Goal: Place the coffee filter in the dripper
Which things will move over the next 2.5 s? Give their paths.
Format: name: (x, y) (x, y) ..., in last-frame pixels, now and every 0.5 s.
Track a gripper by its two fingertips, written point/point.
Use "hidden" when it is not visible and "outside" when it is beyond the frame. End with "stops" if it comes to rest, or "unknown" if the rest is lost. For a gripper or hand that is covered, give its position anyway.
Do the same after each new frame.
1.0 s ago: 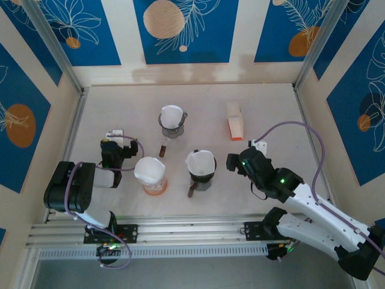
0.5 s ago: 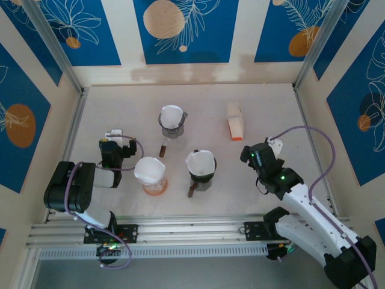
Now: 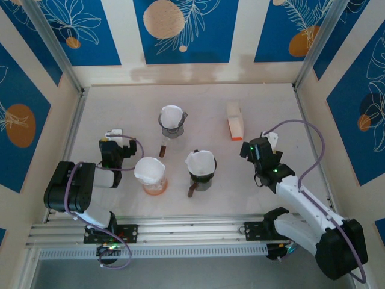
robot's right gripper: (249, 145)/(272, 151) (247, 136)/(268, 139) (239, 132)/(260, 132) (247, 141)/(268, 142) (249, 136)/(268, 138) (248, 133)/(268, 135)

